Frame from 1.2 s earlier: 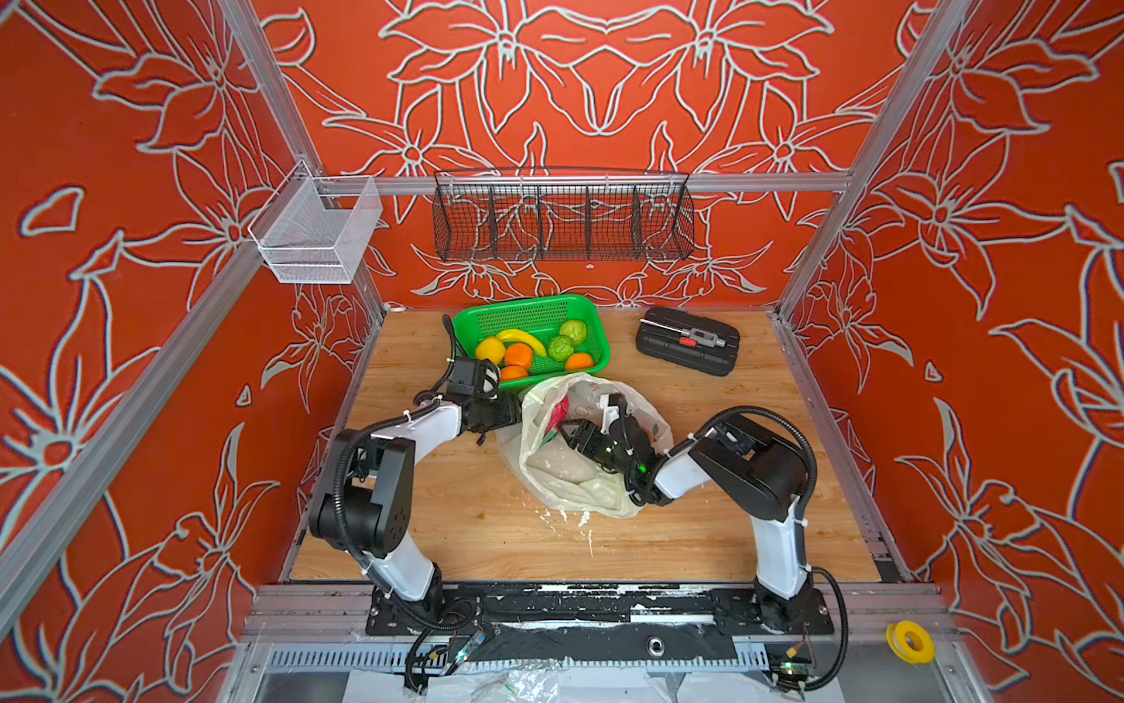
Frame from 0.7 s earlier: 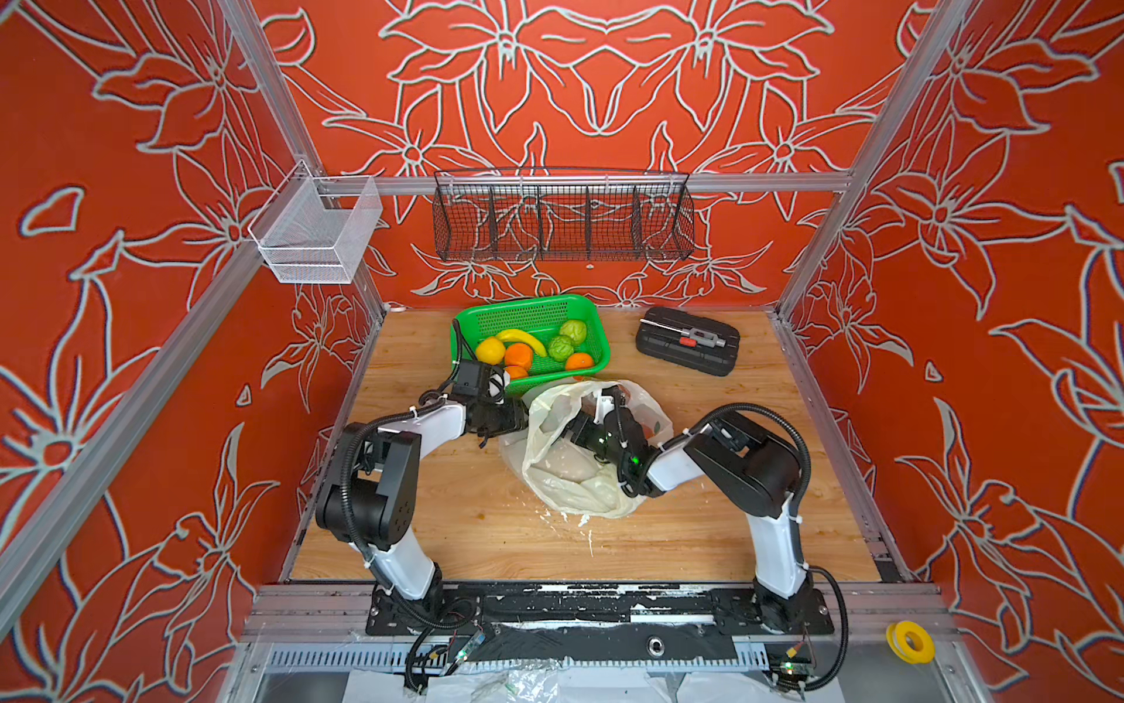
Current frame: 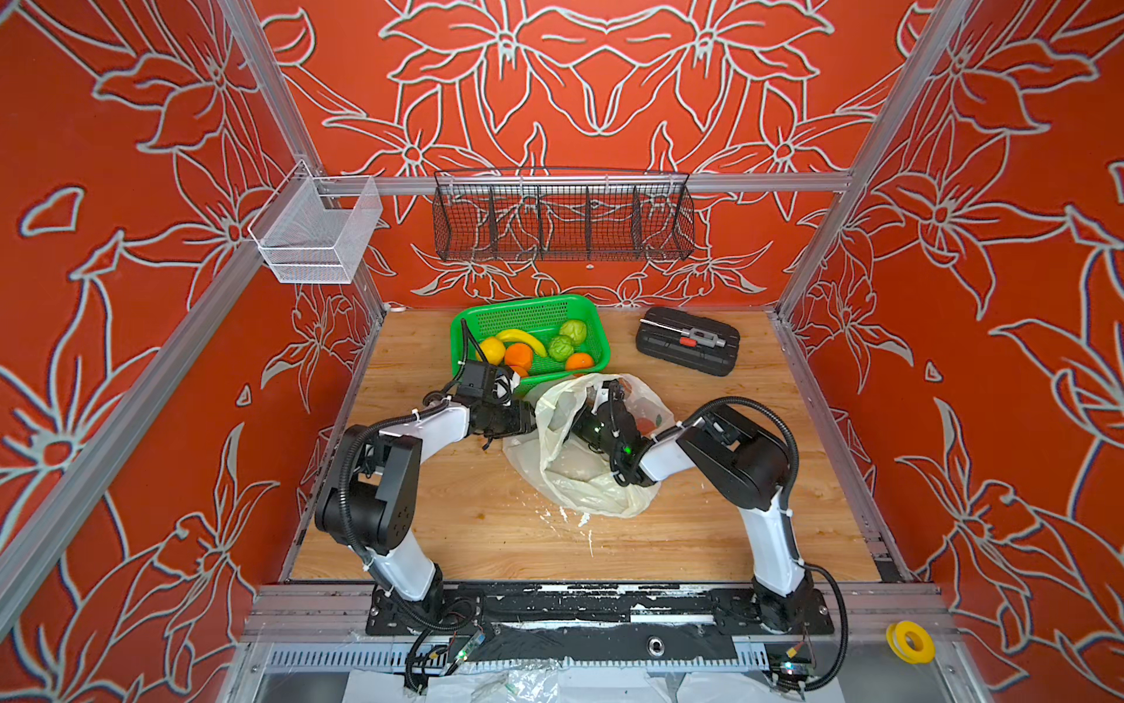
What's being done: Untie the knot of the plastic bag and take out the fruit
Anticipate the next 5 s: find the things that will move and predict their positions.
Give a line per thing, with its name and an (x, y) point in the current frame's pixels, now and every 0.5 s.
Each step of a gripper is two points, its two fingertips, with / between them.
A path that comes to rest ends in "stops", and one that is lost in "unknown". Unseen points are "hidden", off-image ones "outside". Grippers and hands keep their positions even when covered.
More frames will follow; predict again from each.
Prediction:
translucent white plastic bag: (590, 446) (602, 464) stops
pink dragon fruit: hidden hidden hidden hidden (614, 442) (618, 399) (583, 348) (551, 336) (537, 335) (533, 339) (534, 349)
left gripper: (537, 422)/(536, 413) (534, 424)/(529, 411) (543, 436)/(545, 419) (551, 449)/(561, 426) (567, 445)/(581, 419) (575, 429)/(591, 401) (549, 449)/(567, 415) (522, 477)/(539, 441) (514, 486)/(530, 452) stops
right gripper: (574, 429)/(587, 406) (581, 452)/(594, 425) (588, 454)/(596, 429) (595, 456)/(598, 433) (610, 454)/(610, 430) (616, 421)/(615, 394) (581, 365)/(579, 342) (548, 347)/(547, 327) (533, 342)/(534, 323) (529, 338)/(529, 319) (534, 332)/(529, 312)

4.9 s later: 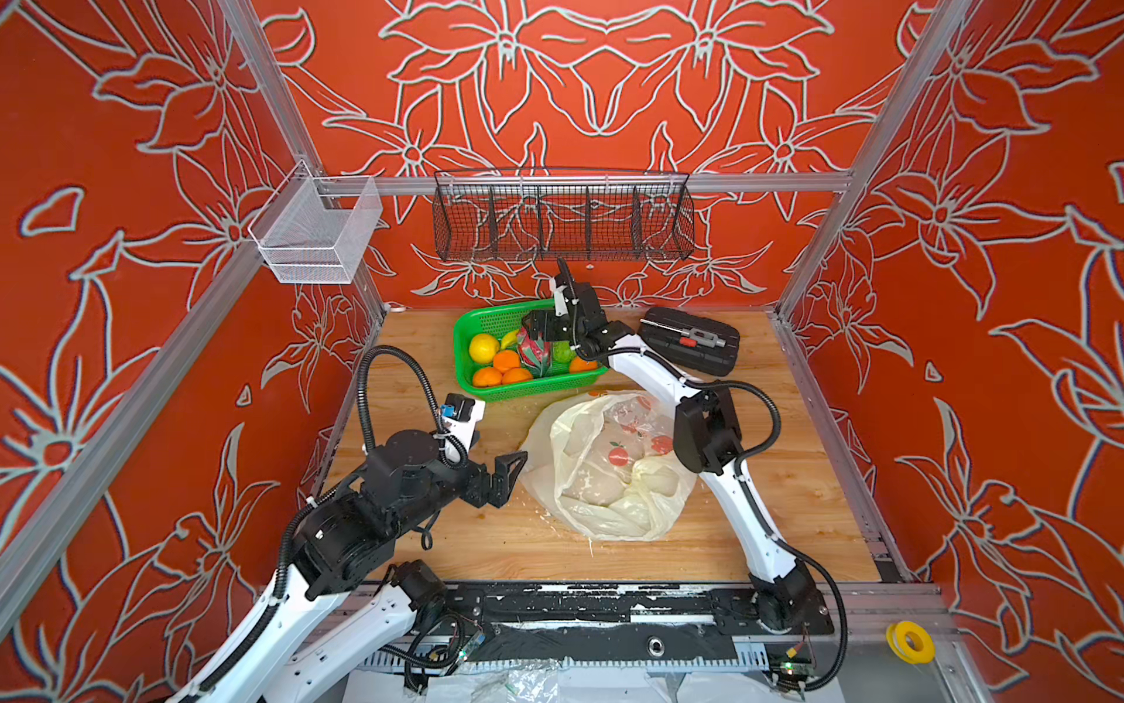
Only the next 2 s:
left gripper: (511, 485)/(527, 453) (506, 482)/(514, 445) (494, 480)/(493, 443) (481, 470)/(477, 439) (479, 446)/(476, 424)
right gripper: (529, 336)/(525, 316) (590, 332)/(583, 306) (691, 398)/(693, 367) (715, 441)/(721, 415) (708, 441)/(711, 417)

